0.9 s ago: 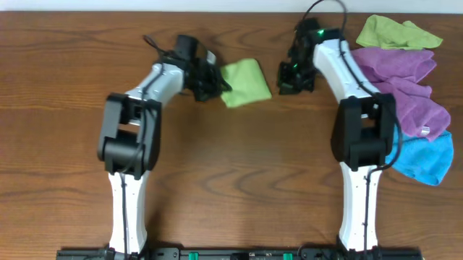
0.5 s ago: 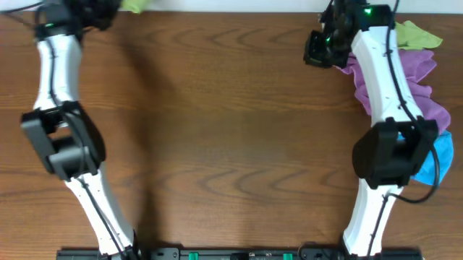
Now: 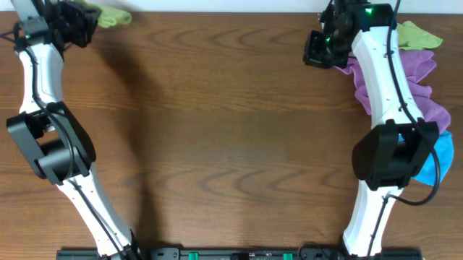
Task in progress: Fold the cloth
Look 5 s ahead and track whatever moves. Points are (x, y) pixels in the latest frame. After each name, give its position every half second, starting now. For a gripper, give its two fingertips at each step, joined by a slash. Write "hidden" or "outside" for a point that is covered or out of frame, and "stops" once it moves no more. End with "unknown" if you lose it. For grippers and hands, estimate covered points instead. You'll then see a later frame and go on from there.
folded green cloth: (108, 14) (109, 38) (109, 42) (110, 55) stops
robot's left gripper: (100, 14)/(100, 14) (102, 36)/(102, 36) (108, 47)/(108, 47) (109, 79)/(109, 52) (82, 75)/(96, 46) (106, 83)/(149, 76) (125, 142)/(164, 139) (126, 146)/(165, 143) (103, 152)/(145, 147) (123, 161)/(159, 161) (120, 161)/(156, 160)
robot's right gripper: (306, 62)/(306, 62) (294, 64)/(294, 64) (289, 66)/(289, 66) (288, 66)/(288, 66) (292, 67)/(292, 67) (315, 73)/(349, 74) (324, 127)/(367, 128) (325, 134)/(368, 135) stops

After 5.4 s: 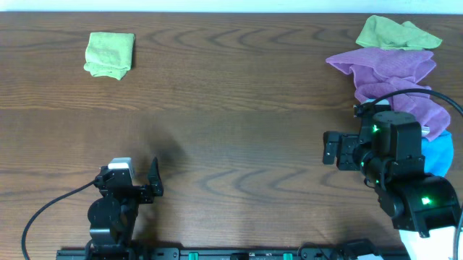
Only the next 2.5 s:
robot's right gripper: (325, 135)/(368, 135) (326, 135)/(369, 135) (334, 150)/(376, 152) (328, 162)/(367, 164) stops

